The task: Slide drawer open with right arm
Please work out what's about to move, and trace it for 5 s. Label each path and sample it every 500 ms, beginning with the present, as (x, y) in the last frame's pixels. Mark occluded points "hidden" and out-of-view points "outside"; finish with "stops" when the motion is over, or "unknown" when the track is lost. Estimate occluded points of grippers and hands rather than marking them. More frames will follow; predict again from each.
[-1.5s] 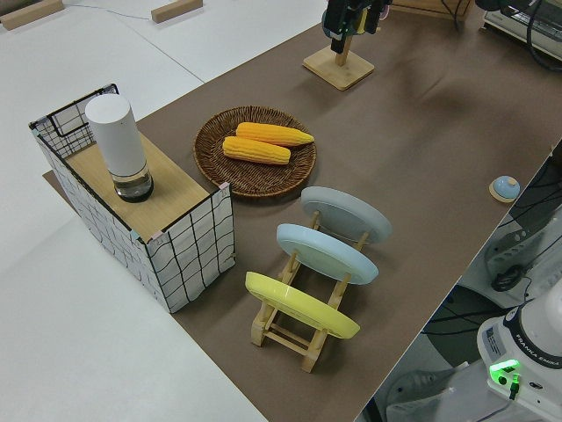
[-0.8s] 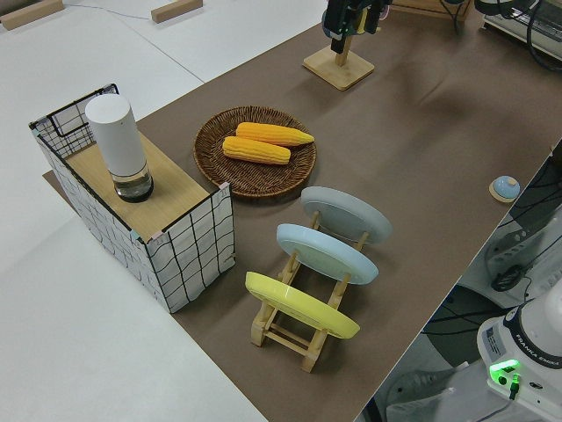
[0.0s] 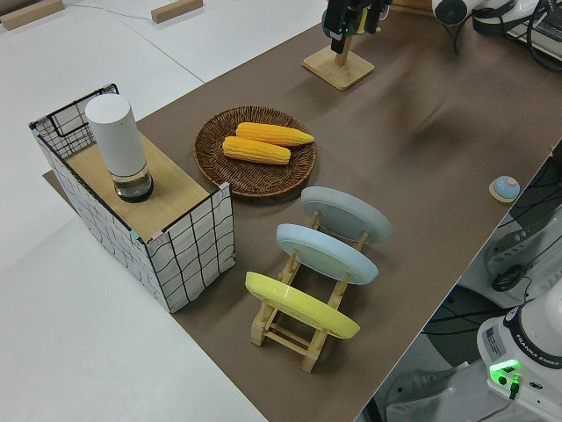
wooden drawer: hidden hidden hidden (433, 1) (437, 2) (441, 2) (445, 3) (450, 3) stops

